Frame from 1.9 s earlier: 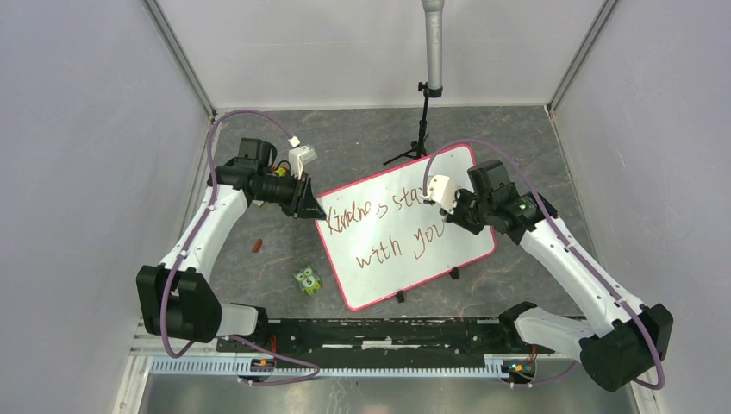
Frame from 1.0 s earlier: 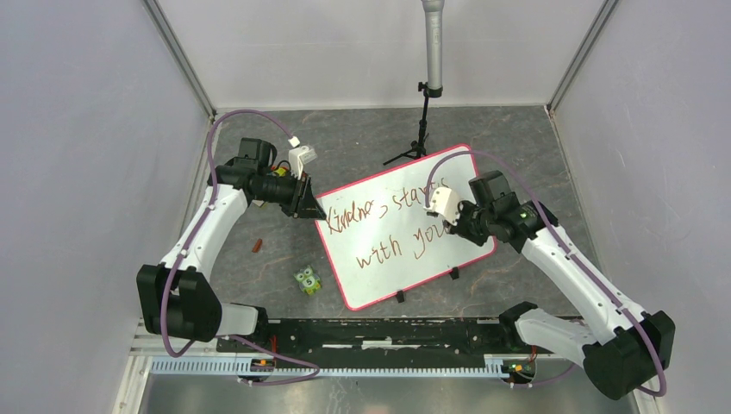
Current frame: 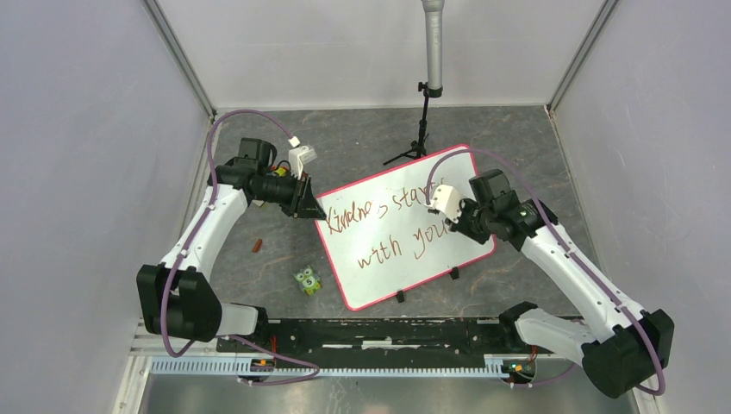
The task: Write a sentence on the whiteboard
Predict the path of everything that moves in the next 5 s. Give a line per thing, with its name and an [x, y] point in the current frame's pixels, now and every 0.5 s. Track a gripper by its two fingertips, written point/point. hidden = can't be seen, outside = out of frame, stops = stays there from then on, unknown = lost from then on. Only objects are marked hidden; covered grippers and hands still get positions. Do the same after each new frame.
white marker pen: [459, 226] [460, 223] [449, 192] [443, 177] [440, 173] [439, 173] [436, 172] [424, 170] [413, 170] [400, 197] [395, 208]
red-brown marker cap: [257, 246] [257, 246] [257, 246] [257, 246] hidden hidden hidden hidden hidden [351, 212] [359, 214]
robot's left gripper: [323, 214]/[325, 216] [323, 214]/[325, 216] [304, 186]/[322, 197] [251, 215]/[269, 220] [253, 239]/[268, 245] [252, 247]/[265, 253] [250, 242]/[256, 246] [256, 246]/[256, 246] [283, 175]/[283, 175] [348, 215]/[348, 215] [355, 215]/[355, 215]
robot's right gripper: [463, 230]/[465, 228] [461, 225]/[462, 223] [439, 190]/[440, 187] [426, 175]/[427, 173] [429, 174]/[431, 171] [431, 172]/[433, 170] [429, 172]/[430, 170] [424, 167]/[425, 164] [410, 169]/[411, 167] [399, 198]/[399, 196] [392, 207]/[392, 205]

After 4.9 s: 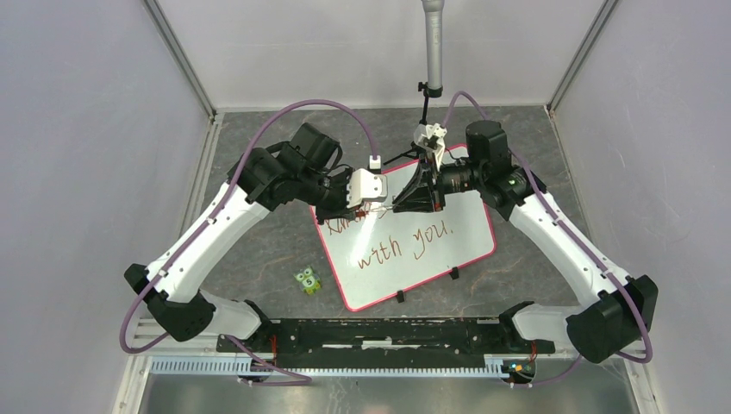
robot's left gripper: [355, 215]/[355, 215] [356, 214]/[356, 214] [355, 217]/[355, 217] [354, 218]/[354, 218] [356, 222]/[356, 222] [358, 222]/[358, 222] [359, 223]/[359, 223] [365, 221]/[365, 221] [369, 221]/[369, 221] [371, 209]/[371, 215] [360, 194]/[364, 218]

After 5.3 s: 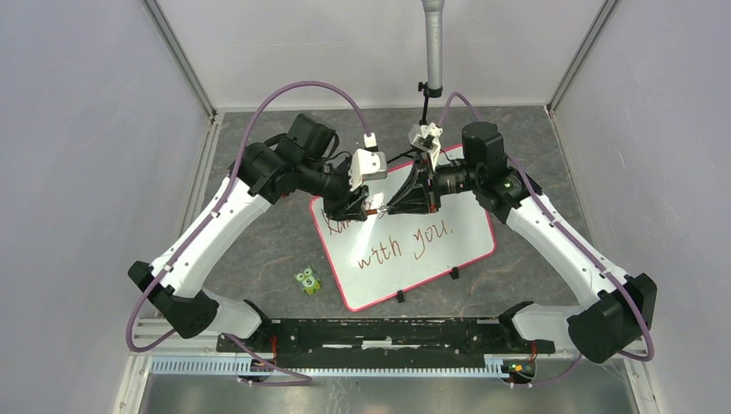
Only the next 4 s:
white marker pen: [389, 208] [388, 202] [387, 195] [367, 196] [330, 213] [292, 229] [275, 237] stops
red-brown marker cap: [369, 212] [367, 208] [364, 204] [344, 208] [311, 225] [278, 243] [262, 251] stops
robot's left gripper: [366, 205]/[367, 217] [372, 221]/[372, 221] [372, 222]/[372, 222] [338, 195]/[338, 195] [259, 208]/[259, 208] [261, 248]/[261, 248] [258, 253]/[263, 255] [244, 235]/[266, 248] [224, 154]/[253, 160]
robot's right gripper: [387, 209]/[387, 207] [387, 213]/[387, 211] [391, 213]/[390, 211] [424, 158]/[432, 128] [458, 166]/[472, 143] [467, 184]/[482, 164] [468, 188]/[484, 168] [475, 185]/[492, 165] [517, 140]/[542, 119]

